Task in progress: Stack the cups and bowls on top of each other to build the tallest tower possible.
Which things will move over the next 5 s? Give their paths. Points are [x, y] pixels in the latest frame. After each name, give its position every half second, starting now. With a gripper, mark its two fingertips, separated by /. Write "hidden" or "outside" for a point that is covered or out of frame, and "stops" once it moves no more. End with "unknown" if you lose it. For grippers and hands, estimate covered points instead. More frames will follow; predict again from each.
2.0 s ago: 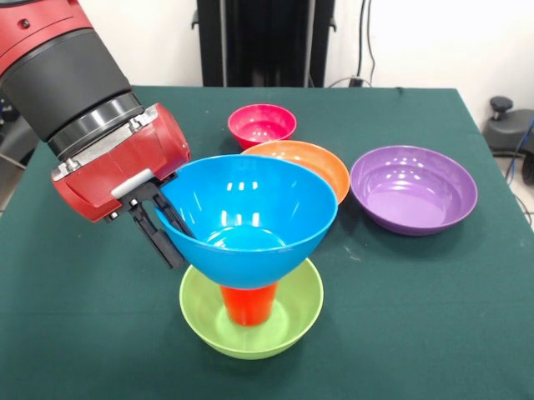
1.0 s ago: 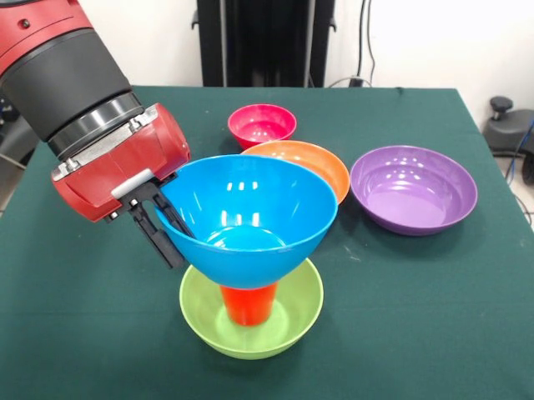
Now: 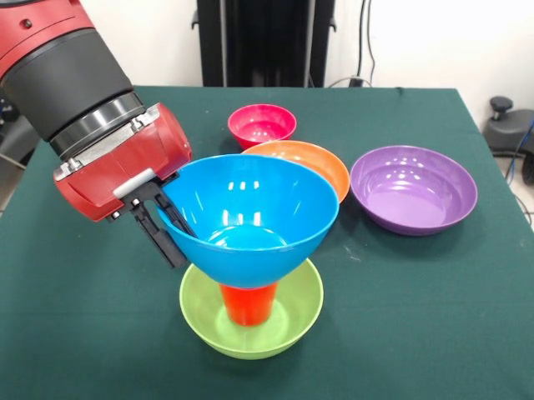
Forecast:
large blue bowl: [248, 219] [248, 219] [244, 232] [226, 283] [222, 281] [225, 282] [224, 282] [227, 283] [222, 280] [224, 282] [201, 303]
red cup: [248, 292] [248, 292] [248, 292] hidden [252, 302] hidden [252, 302] hidden [252, 302] [252, 302] hidden
gripper: [191, 256]/[191, 256] [191, 256]/[191, 256] [195, 253]/[187, 258] [215, 243]/[175, 269] [218, 243]/[177, 269] [209, 249]/[186, 263] [198, 256]/[198, 256] [203, 257]/[203, 257] [249, 267]/[249, 267] [333, 290]/[333, 290] [345, 289]/[345, 289]

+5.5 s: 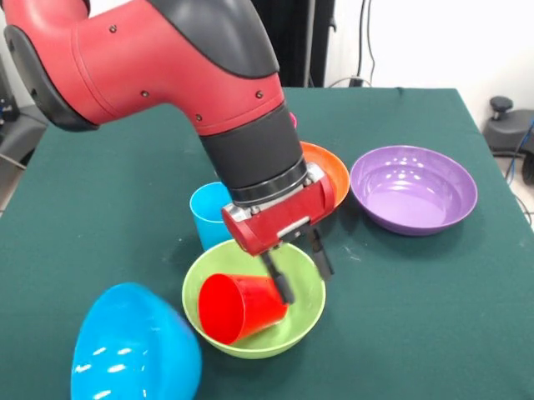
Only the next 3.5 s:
large blue bowl: [136, 353] [142, 357] [141, 355] [141, 355] [140, 358] [139, 366] stops
gripper: [320, 285]/[308, 292] [338, 275]/[302, 296] [322, 279]/[285, 300] [268, 264]/[232, 283] [239, 277]/[202, 294] [240, 296]/[204, 313] [241, 302]/[205, 318] [245, 302]/[209, 319]

